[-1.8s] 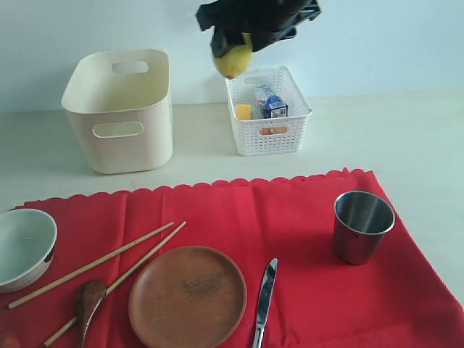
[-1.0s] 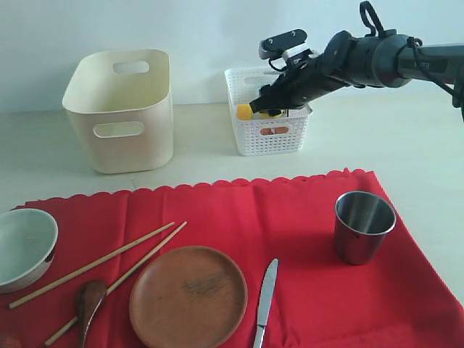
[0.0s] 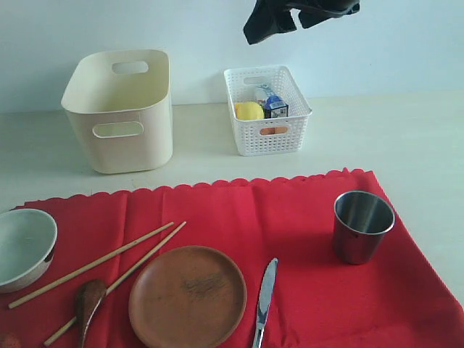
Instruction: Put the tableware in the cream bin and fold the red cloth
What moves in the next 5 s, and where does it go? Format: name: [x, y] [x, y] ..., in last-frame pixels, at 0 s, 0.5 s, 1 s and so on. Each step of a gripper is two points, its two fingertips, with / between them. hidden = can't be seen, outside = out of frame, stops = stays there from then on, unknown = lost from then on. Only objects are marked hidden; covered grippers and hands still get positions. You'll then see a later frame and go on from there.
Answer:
red sausage: [7, 343] [7, 343] hidden hidden hidden hidden [48, 326] [194, 128] [272, 81] [270, 106] [268, 110]
robot's right gripper: [245, 38]/[296, 25] [151, 193]/[200, 150] outside/[62, 313] outside/[25, 331] outside/[32, 344] outside [10, 340]/[36, 309] [164, 138]/[185, 125] [256, 72]/[273, 69] [252, 101]/[267, 97] [245, 93]/[280, 85]

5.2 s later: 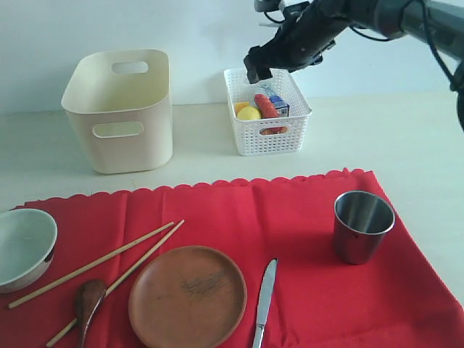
steel cup: [363, 227] [363, 227] [363, 227] [363, 227] [363, 227] [361, 218] [311, 147] [193, 52] [122, 67] [121, 85] [124, 112]
robot's right gripper: [250, 79]/[287, 69] [271, 40]/[312, 30] [314, 72]/[363, 56] [343, 167]/[392, 147] [365, 193]/[414, 169] [358, 218]/[395, 200] [357, 143]/[360, 142] [197, 30]/[200, 29] [129, 60]/[132, 60] [133, 82]/[135, 82] [134, 89]/[144, 86]

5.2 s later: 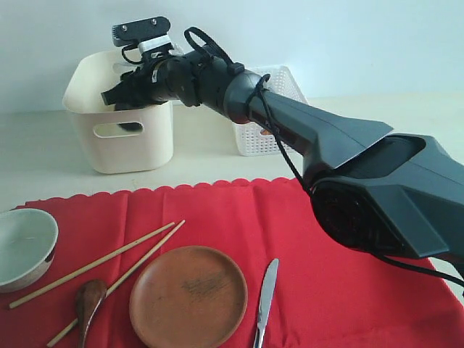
robot's right gripper: [127, 91]/[151, 83] [113, 86]/[153, 76] [114, 71]/[116, 70] [138, 65]/[138, 65] [217, 67]/[217, 66] [400, 94]/[400, 94] outside outside outside outside outside

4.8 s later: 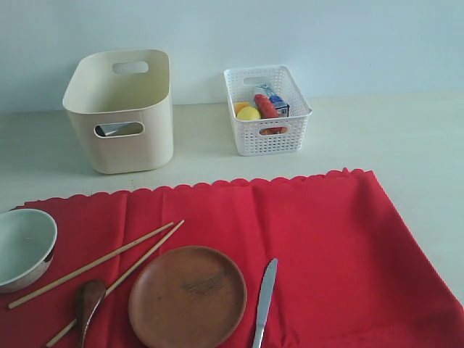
pale ceramic bowl: [20, 249] [20, 249] [20, 249] [20, 249] [20, 249] [20, 249] [13, 211] [4, 163] [28, 60] [104, 50] [124, 81]
robot's left gripper: outside outside outside outside outside outside [32, 255]/[70, 271] [22, 237]/[26, 240] [38, 77]/[41, 81] [138, 55]/[140, 57] [140, 97]/[142, 100]

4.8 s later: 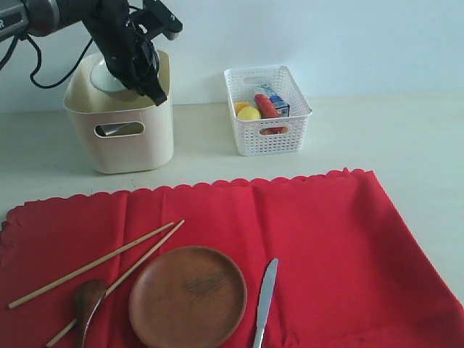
pale ceramic bowl: [123, 75] [127, 90] [131, 106] [133, 112] stops
dark wooden spoon: [87, 316] [87, 316] [87, 316] [87, 316] [87, 316] [87, 316] [89, 315] [95, 310] [99, 314] [99, 319] [99, 319]
wooden chopstick: [116, 283] [116, 283] [116, 283] [116, 283] [116, 283] [116, 283] [116, 283] [107, 275] [91, 263] [90, 267] [100, 278]
robot's left gripper: [143, 88]/[145, 91] [134, 91]/[148, 106] [121, 56]/[147, 79] [117, 43]/[148, 61] [111, 153]/[143, 184] [41, 306]/[84, 332] outside outside outside outside [69, 344]/outside

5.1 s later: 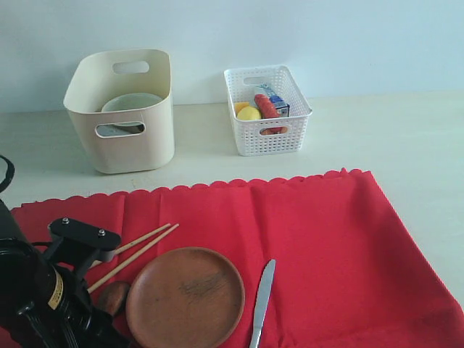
dark wooden spoon: [99, 319] [99, 319] [99, 319] [100, 319] [96, 315] [68, 220] [68, 64] [127, 62] [141, 109] stops
robot's left gripper: [69, 343]/outside [77, 342]/outside [74, 344]/outside outside outside [78, 293]/[87, 297] [74, 38]/[82, 39] [133, 63]/[140, 64] [111, 64]/[145, 68] [68, 79]/[117, 89] [51, 145]/[96, 162]

